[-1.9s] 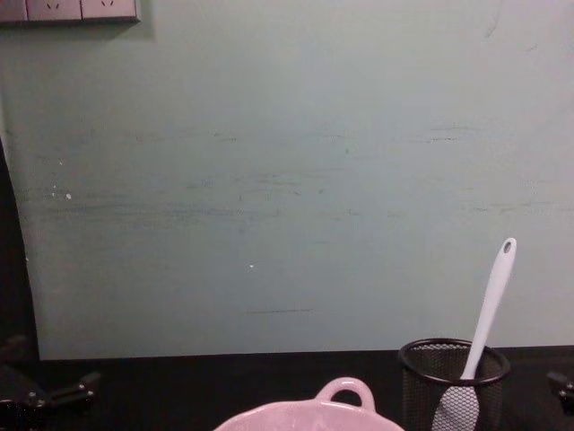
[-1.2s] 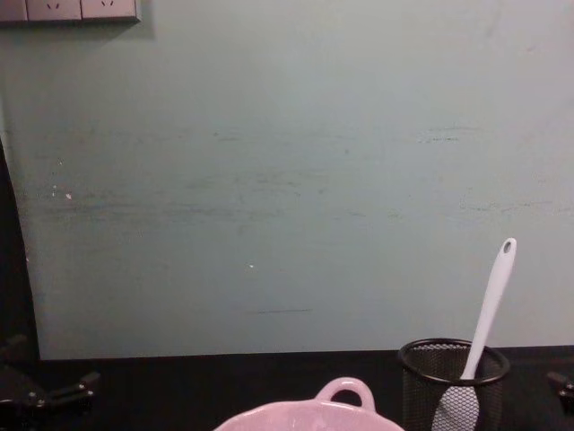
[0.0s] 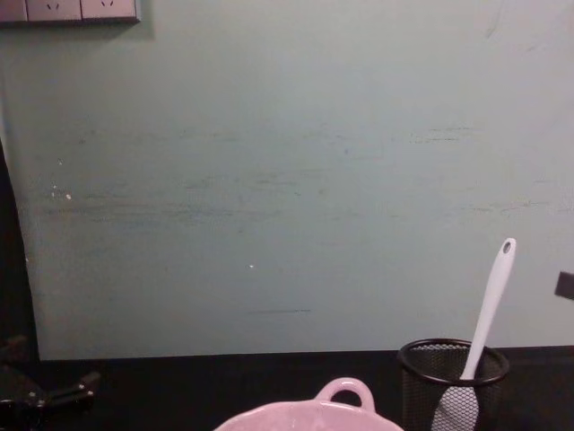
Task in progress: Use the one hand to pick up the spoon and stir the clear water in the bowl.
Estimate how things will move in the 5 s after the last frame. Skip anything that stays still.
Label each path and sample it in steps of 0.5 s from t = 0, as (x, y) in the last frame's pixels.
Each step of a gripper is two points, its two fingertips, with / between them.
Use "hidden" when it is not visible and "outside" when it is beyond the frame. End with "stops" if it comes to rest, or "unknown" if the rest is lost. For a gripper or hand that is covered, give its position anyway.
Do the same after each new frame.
white silicone spatula: (477, 348) (477, 348) (477, 348) (477, 348) (477, 347) (474, 347) (471, 346) (467, 338) (462, 298) (458, 258) (425, 254)
robot's right gripper: (563, 286)/outside (530, 260)/outside (492, 259)/(543, 291) (477, 256)/(524, 286) (469, 254)/(515, 283) (474, 257)/(509, 280) (488, 265)/(501, 273) (493, 267)/(499, 271) (503, 228)/(511, 231) (499, 164)/(507, 167) (441, 117)/(449, 119)

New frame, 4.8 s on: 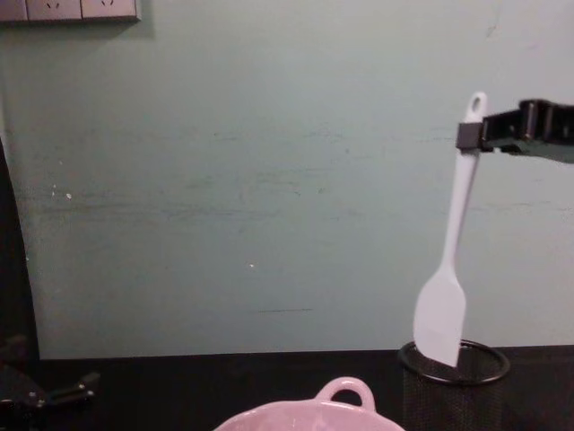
white silicone spatula: (455, 233) (381, 285) (308, 336) (275, 389) (276, 399) (292, 371) (306, 380) (274, 402) (295, 394) (316, 386) (337, 378)
robot's right gripper: (465, 137)/(473, 140) (399, 135)/(406, 138) (314, 225)/(322, 226) (272, 286)/(281, 284) (270, 296)/(279, 293) (286, 282)/(294, 280) (330, 292)/(338, 289) (294, 307)/(302, 304) (280, 292)/(289, 289) (320, 275)/(328, 272) (336, 289)/(343, 286)

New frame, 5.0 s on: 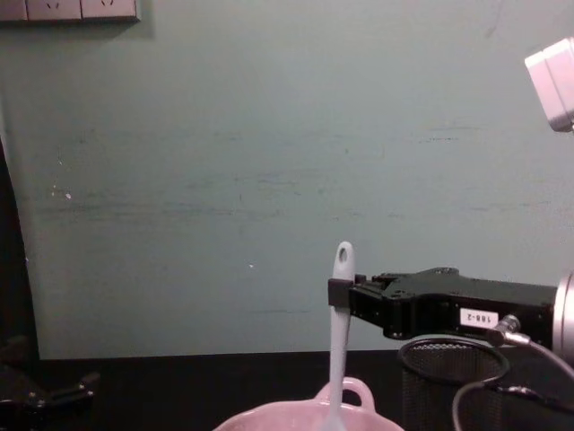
white silicone spatula: (337, 378) (335, 376) (333, 374) (331, 376) (327, 396) (267, 397) (292, 367) (311, 362) (326, 374) (271, 378) (294, 359)
robot's right gripper: (336, 289)/(343, 286) (282, 304)/(291, 300) (281, 287)/(289, 285) (325, 280)/(333, 277) (314, 297)/(322, 293) (258, 295)/(267, 292) (279, 267)/(287, 264) (326, 264)/(334, 261) (316, 275)/(324, 272) (267, 278)/(276, 276) (292, 258)/(300, 256)

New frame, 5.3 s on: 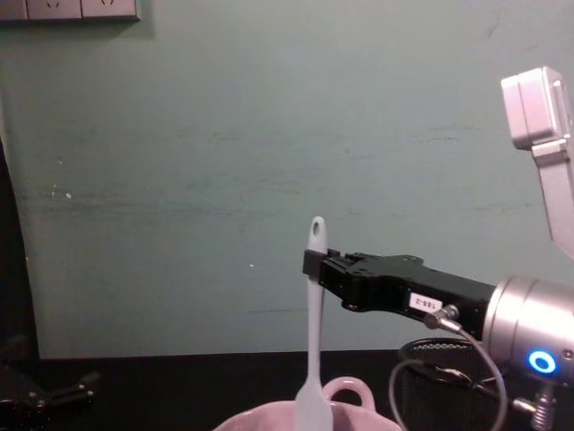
white silicone spatula: (314, 346) (339, 366) (301, 389) (280, 373) (309, 353) (316, 371) (300, 374) (295, 358) (327, 366) (331, 325) (370, 252)
robot's right gripper: (312, 260)/(321, 258) (338, 272)/(346, 270) (297, 294)/(306, 291) (274, 278)/(283, 276) (309, 266)/(317, 263) (321, 282)/(329, 280) (282, 269)/(291, 267) (299, 267)/(307, 265) (325, 279)/(333, 277) (338, 231)/(346, 230) (385, 151)/(393, 152)

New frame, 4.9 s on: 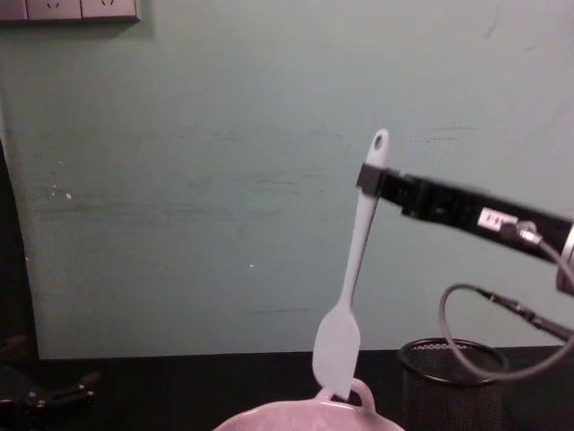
white silicone spatula: (353, 267) (416, 212) (465, 232) (482, 268) (482, 311) (478, 337) (476, 339) (474, 342) stops
robot's right gripper: (368, 170)/(376, 171) (445, 122)/(453, 125) (492, 153)/(500, 157) (507, 193)/(515, 197) (503, 234)/(511, 237) (495, 258)/(504, 261) (493, 264)/(501, 266) (484, 261)/(504, 268) (471, 257)/(518, 272) (493, 271)/(557, 282) (556, 304)/outside

